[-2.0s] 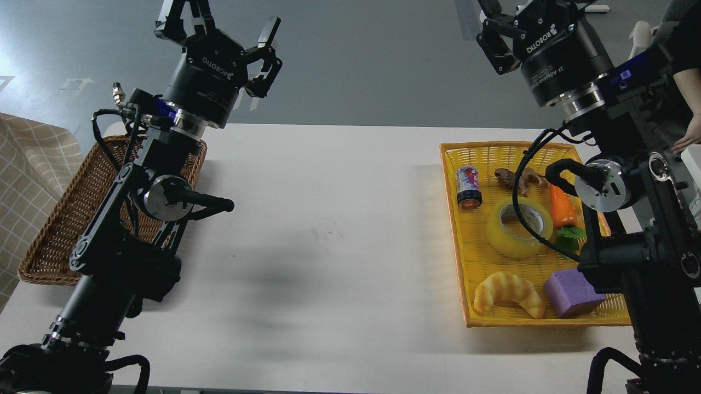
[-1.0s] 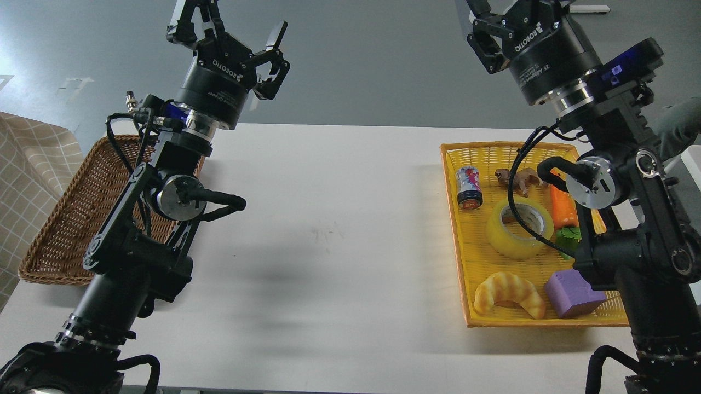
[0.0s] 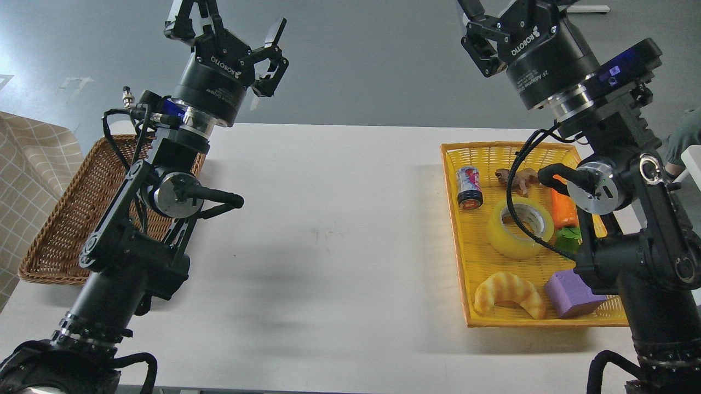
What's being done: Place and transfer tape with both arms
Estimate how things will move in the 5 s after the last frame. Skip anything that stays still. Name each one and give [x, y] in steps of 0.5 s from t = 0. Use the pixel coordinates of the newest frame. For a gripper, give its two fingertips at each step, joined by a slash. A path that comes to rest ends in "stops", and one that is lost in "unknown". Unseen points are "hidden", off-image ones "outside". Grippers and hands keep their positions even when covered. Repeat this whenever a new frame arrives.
yellow tape roll: [520, 228] [520, 228] [520, 228] [520, 228] [520, 228] [520, 228] [520, 228] [520, 228] [520, 228] [520, 227] [522, 213]
robot's left gripper: outside/[275, 16] outside/[277, 17] outside/[276, 19] outside/[276, 23] outside/[277, 25] outside/[274, 26] outside/[274, 27] outside/[274, 26] outside/[267, 27] stops
robot's right gripper: outside outside outside/[463, 24] [507, 121]/[547, 116] [529, 170]/[567, 169] [518, 202]/[556, 201] [514, 204]/[551, 203] [519, 210]/[555, 209] [521, 217]/[547, 216] [532, 223]/[543, 223] [538, 212]/[548, 212]

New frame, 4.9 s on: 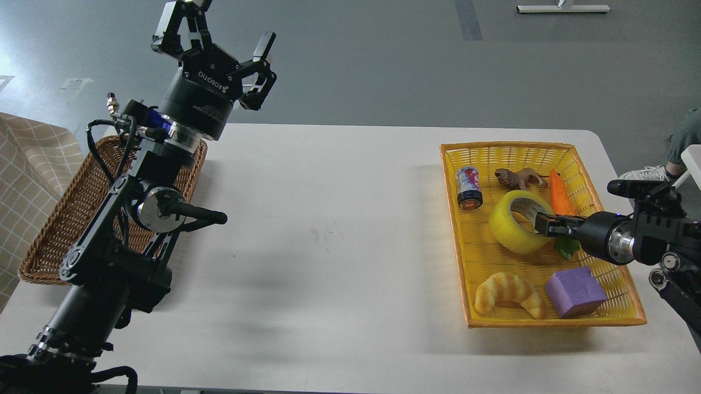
yellow tape roll: [521, 222] [531, 136] [458, 168] [385, 200] [347, 226] [350, 240] [354, 247] stops
robot's left gripper: outside/[265, 31] outside/[264, 31] outside/[255, 27] outside/[230, 17] outside/[225, 15] outside/[223, 18] outside/[221, 20] outside/[221, 22] outside/[216, 26] outside/[218, 19] outside/[225, 14]
robot's right gripper: [537, 215]/[546, 216] [546, 127]/[556, 127] [417, 112]/[427, 107] [348, 180]/[357, 174] [356, 213]/[365, 206] [359, 227]/[368, 220] [360, 232]/[370, 225] [349, 224]/[382, 204] [365, 134]/[401, 129] outside/[464, 12] outside

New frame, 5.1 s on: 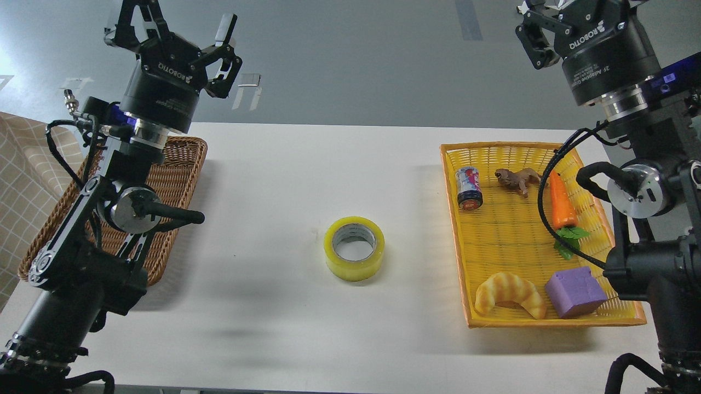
yellow tape roll: [355, 248] [355, 248] [355, 248] [355, 248] [355, 248] [355, 248] [355, 248] [358, 249] [368, 257] [363, 255] [354, 248]
robot's left gripper: outside/[224, 12] [258, 36]/[241, 56] [281, 133]/[243, 124] [331, 188]/[295, 176] [346, 215]/[311, 201] [344, 224]/[309, 210] [352, 234]/[318, 218] [363, 238]/[333, 224] [363, 242]/[346, 233] [354, 239]/[351, 237] [343, 225]/[340, 223]
robot's right gripper: outside outside outside outside outside outside outside/[495, 13] outside/[495, 14] outside/[494, 14] outside/[497, 11] outside/[496, 17]

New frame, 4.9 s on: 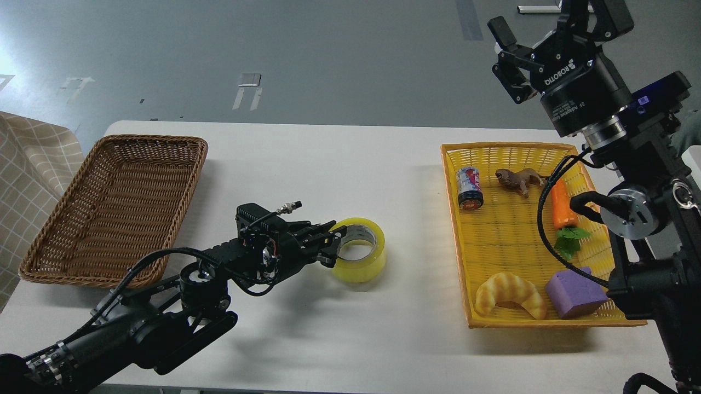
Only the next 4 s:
yellow tape roll: [356, 251] [337, 224] [277, 189] [212, 168] [150, 173] [152, 188] [154, 192] stops
robot's left gripper: [343, 228]/[340, 226] [329, 202]/[325, 199] [263, 165]/[258, 163] [194, 147]/[189, 145] [133, 152]/[127, 150] [140, 168]/[100, 157] [125, 140]/[86, 138] outside outside
robot's right gripper: outside/[496, 17] outside/[495, 19] outside/[493, 20] outside/[478, 25] outside/[465, 43] outside/[465, 46] outside/[466, 48] outside outside

